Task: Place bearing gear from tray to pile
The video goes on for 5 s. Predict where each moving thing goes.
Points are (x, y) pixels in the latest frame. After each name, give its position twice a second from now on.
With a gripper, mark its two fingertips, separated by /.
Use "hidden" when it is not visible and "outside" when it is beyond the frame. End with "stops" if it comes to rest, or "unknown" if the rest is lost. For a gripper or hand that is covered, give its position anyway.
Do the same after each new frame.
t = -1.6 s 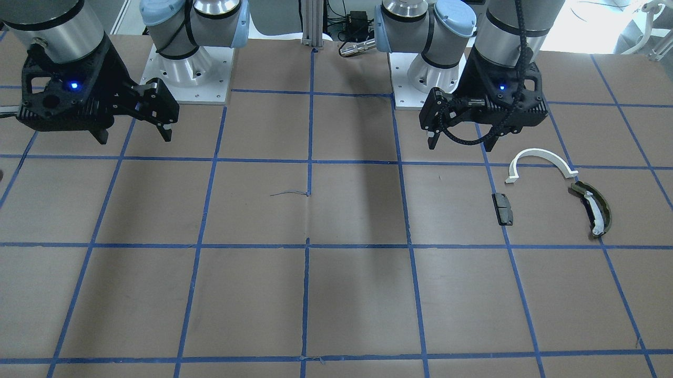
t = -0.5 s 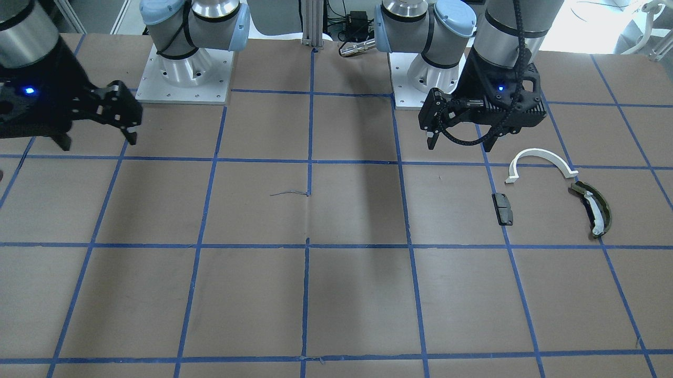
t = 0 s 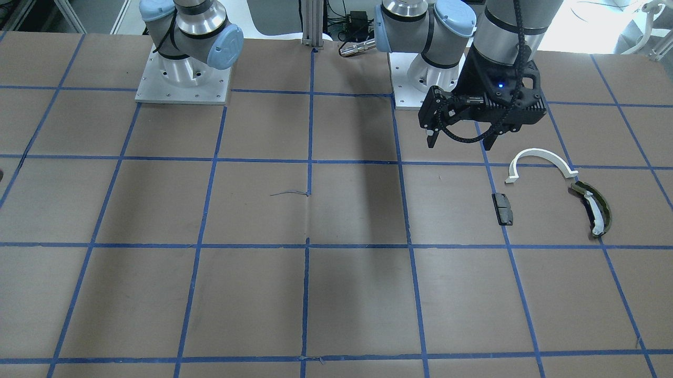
robot's right gripper: outside outside outside outside outside outside outside outside outside (76, 179)/(69, 184) (201, 190)/(194, 194)

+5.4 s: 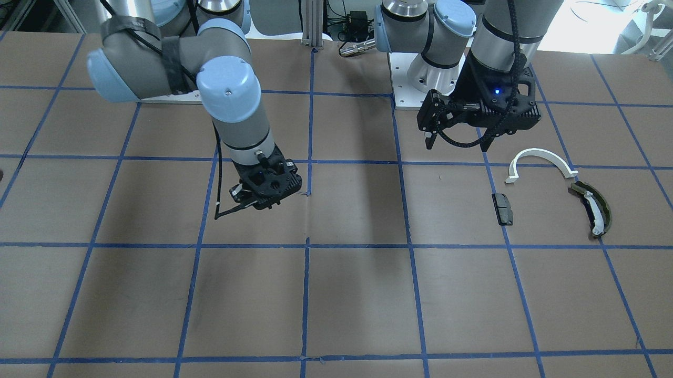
robot's left gripper: (479, 150)/(429, 147) (479, 149)/(429, 147) (479, 149)/(429, 147) (481, 149)/(432, 147) (433, 170)/(387, 164) (356, 210)/(317, 199) (325, 219)/(288, 215) (329, 219)/(294, 217) (329, 219)/(295, 218) (321, 221)/(307, 221) (324, 225)/(312, 224)
robot's right gripper: (275, 201)/(269, 204) (308, 210)/(301, 214) (292, 205)/(261, 220) (195, 192)/(144, 205) (65, 177)/(7, 181) outside outside outside outside outside outside

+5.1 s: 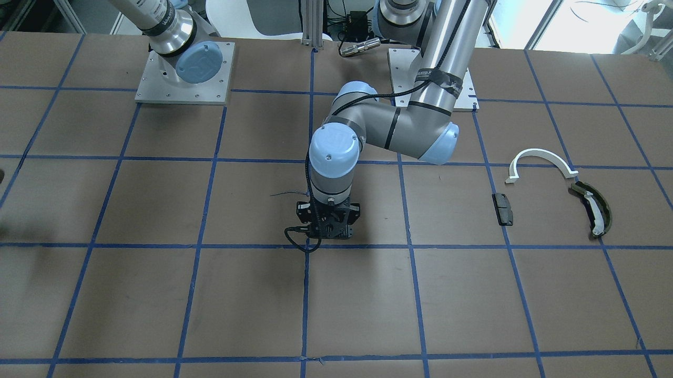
robot's left gripper: (332, 227)/(320, 226) (412, 233)/(399, 232) (497, 232)/(485, 229) (549, 221)/(538, 218) (547, 207)/(538, 205) (551, 203)/(535, 200) (553, 216)/(528, 211) (495, 236)/(458, 225) (400, 246)/(362, 237) (337, 238)/(299, 235) (328, 237)/(296, 237)
robot's right gripper: outside outside (120, 184)/(113, 186) (251, 216)/(244, 217) (304, 234)/(296, 235) (302, 231)/(267, 234) (225, 194)/(171, 190) (199, 154)/(141, 153) (201, 166)/(144, 168) stops

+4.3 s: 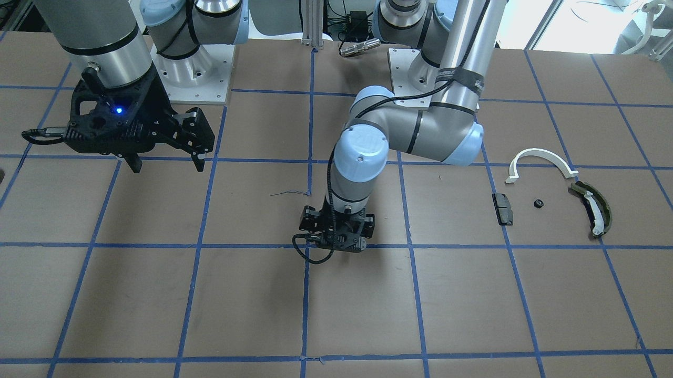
robot's left gripper: (352, 242)/(313, 238) (330, 237)/(295, 237) (323, 238)/(299, 238) (319, 241)/(310, 242) (409, 248)/(399, 247) (509, 241)/(499, 238) (541, 214)/(533, 211) (534, 203)/(526, 201) (531, 202)/(523, 200) (534, 204)/(525, 202) (558, 209)/(528, 201)

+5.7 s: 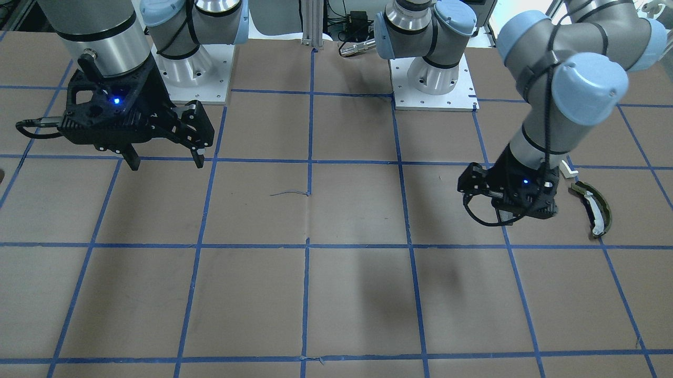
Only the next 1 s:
robot's left gripper: (512, 213)/(466, 203) (470, 180)/(420, 172) (483, 160)/(433, 153)

